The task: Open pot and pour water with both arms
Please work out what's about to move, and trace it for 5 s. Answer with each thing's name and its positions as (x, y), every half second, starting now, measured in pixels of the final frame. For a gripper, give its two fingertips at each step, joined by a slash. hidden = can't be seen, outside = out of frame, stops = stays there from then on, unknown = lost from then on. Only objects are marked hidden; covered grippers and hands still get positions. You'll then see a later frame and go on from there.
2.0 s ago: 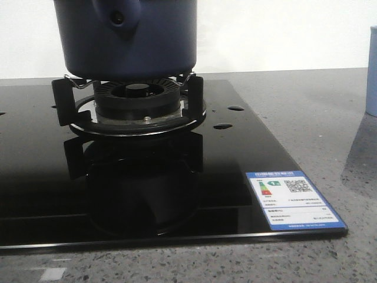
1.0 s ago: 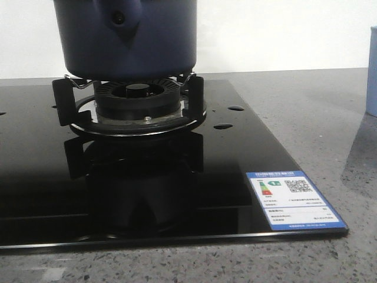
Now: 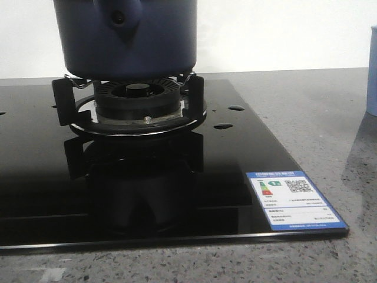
light blue cup: (372, 73) (372, 73) (375, 61) (345, 5) hidden hidden hidden hidden hidden hidden hidden
right gripper: outside (352, 75)/(376, 68) (362, 64)/(376, 59) outside outside outside outside outside outside outside outside

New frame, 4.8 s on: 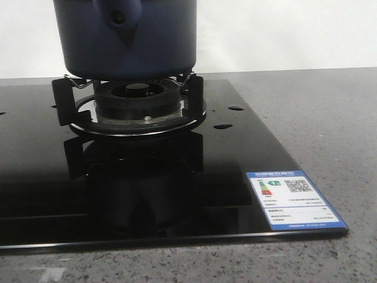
light blue cup: hidden hidden hidden hidden (372, 50) (370, 61) (368, 66) (367, 69) stops
right gripper: outside outside outside outside (361, 47)/(376, 45) (356, 62)/(376, 60) (355, 64)/(376, 62) (367, 81)/(376, 79) outside outside outside

